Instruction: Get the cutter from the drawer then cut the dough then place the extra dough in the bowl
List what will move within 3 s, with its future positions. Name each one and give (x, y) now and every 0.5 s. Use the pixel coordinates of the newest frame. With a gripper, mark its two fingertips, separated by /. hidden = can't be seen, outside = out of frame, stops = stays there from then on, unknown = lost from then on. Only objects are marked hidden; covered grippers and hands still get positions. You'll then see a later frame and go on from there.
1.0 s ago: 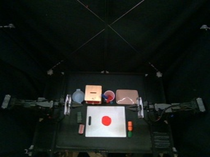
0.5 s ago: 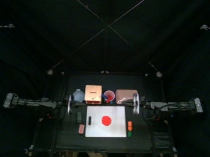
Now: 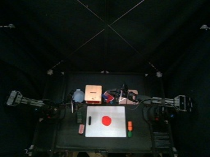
robot's left gripper: (85, 104)/(85, 107) (85, 103)/(87, 105) (87, 102)/(91, 103) (90, 102)/(94, 102) (91, 102)/(95, 102) (92, 102)/(95, 102) (92, 106)/(95, 106)
robot's right gripper: (109, 92)/(109, 92) (98, 91)/(98, 91) (94, 90)/(94, 90) stops

